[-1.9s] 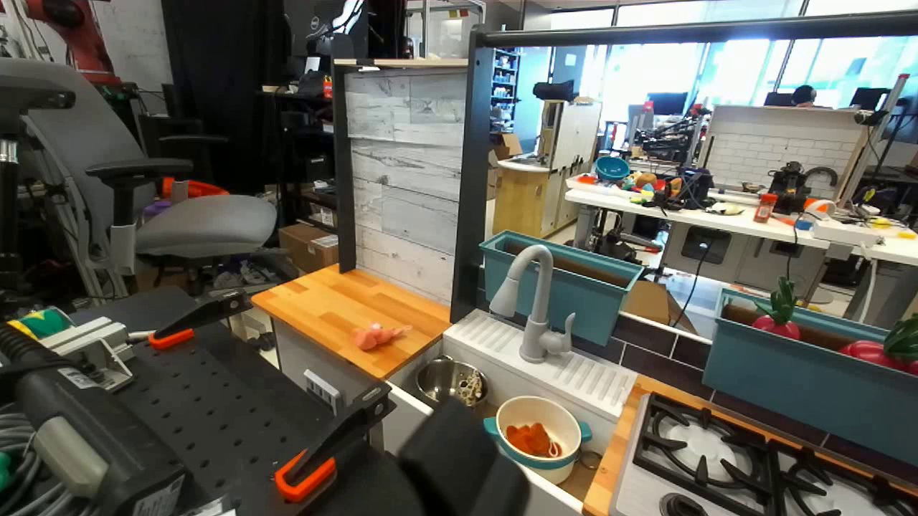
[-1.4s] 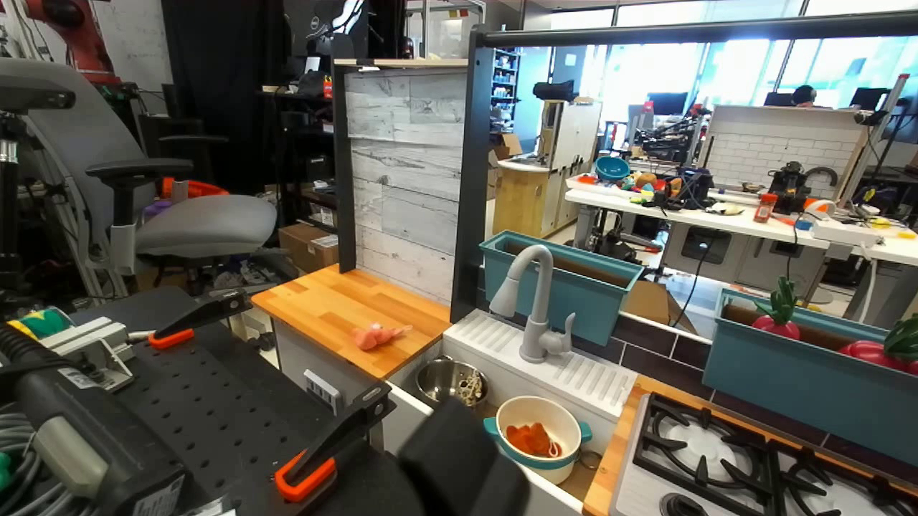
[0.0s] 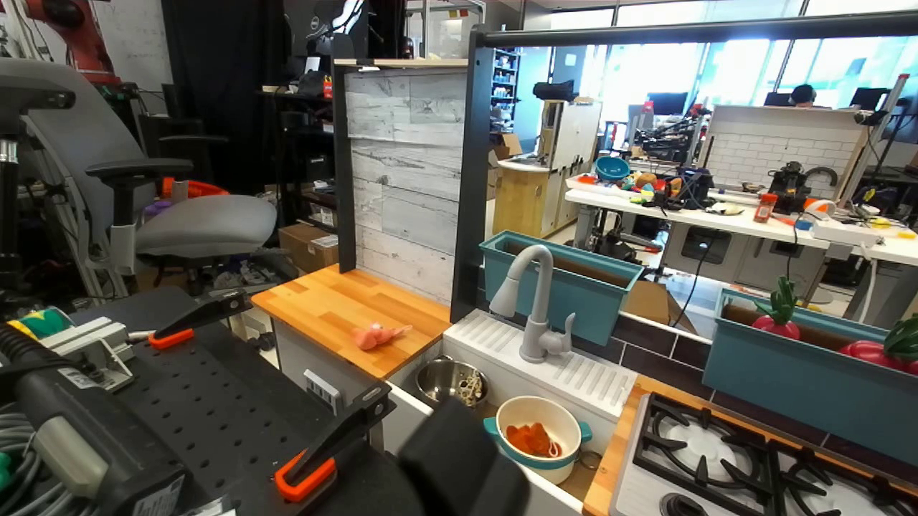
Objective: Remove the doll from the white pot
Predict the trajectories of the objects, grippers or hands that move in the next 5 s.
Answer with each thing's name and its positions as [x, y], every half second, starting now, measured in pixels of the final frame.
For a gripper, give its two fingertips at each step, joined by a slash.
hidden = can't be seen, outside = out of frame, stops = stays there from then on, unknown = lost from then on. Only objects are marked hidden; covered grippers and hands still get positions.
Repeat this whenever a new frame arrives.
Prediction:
gripper: outside outside [455, 5]/[357, 12] [539, 142]/[453, 141] [573, 227]/[495, 219] [573, 304]/[504, 287] [581, 370]/[517, 348] [583, 400]/[522, 382] [577, 406]/[517, 394] [574, 421]/[511, 415] [570, 417]/[509, 412]

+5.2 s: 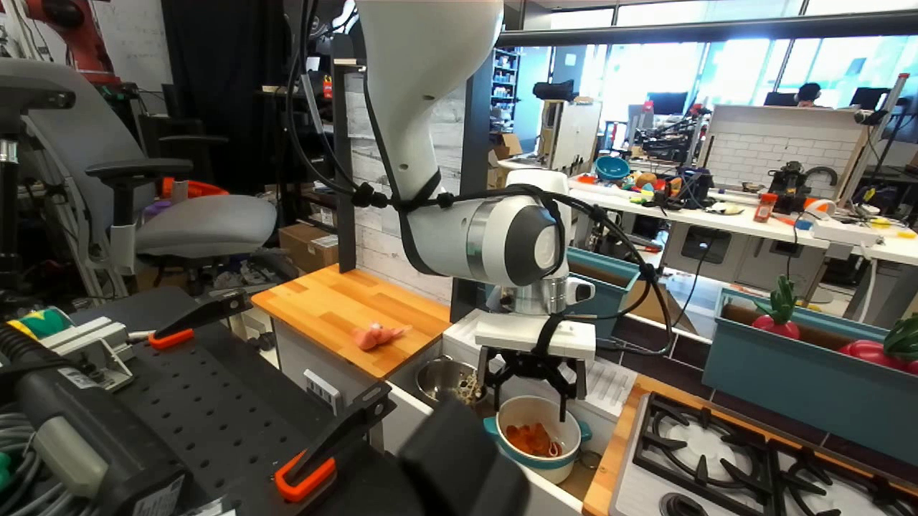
gripper: [560, 419]/[501, 410] [550, 416]/[495, 398] [557, 437]/[503, 414] [562, 441]/[508, 417] [569, 441]/[516, 415] [573, 436]/[520, 408] [578, 448]/[525, 418] [585, 459]/[530, 427] [575, 446]/[523, 417] [566, 440]/[514, 415] [552, 436]/[501, 413]

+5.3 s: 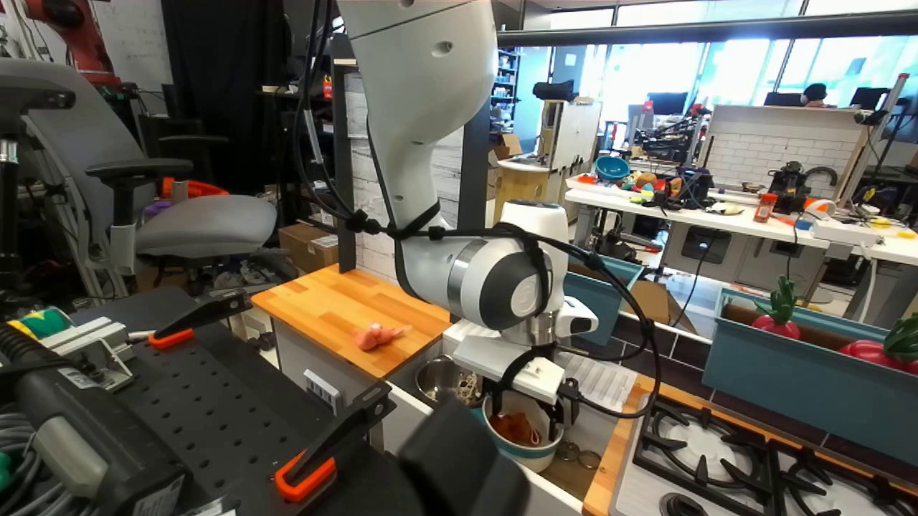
brown plush doll: [515, 430] [515, 431] [519, 432] [524, 430] [525, 420] [508, 419] [498, 387] [436, 316] [385, 271] [367, 256] [354, 273]
gripper: [551, 437]/[499, 415] [544, 441]/[493, 419] [526, 443]/[504, 433] [531, 422]/[530, 421] [527, 415]/[527, 414] [510, 414]/[510, 413] [497, 381]/[497, 381] [437, 308]/[436, 308] [382, 262]/[382, 262] [368, 244]/[367, 244] [363, 263]/[362, 263]

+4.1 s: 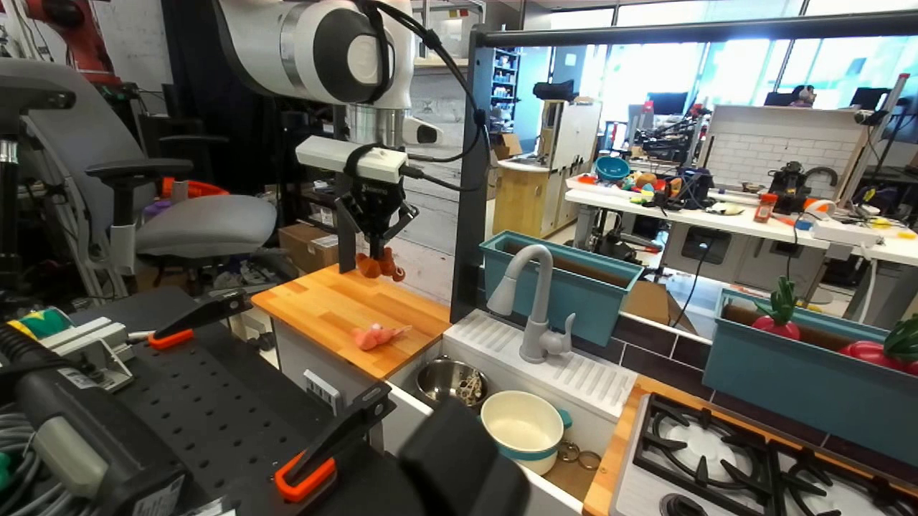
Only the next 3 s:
brown plush doll: [379, 265] [365, 254] [352, 276] [340, 300] [339, 308] stops
gripper: [379, 258]/[378, 258] [366, 245]/[366, 245] [361, 267]/[360, 267] [340, 293]/[339, 293] [345, 306]/[335, 304] [358, 306]/[321, 302] [365, 300]/[319, 292]

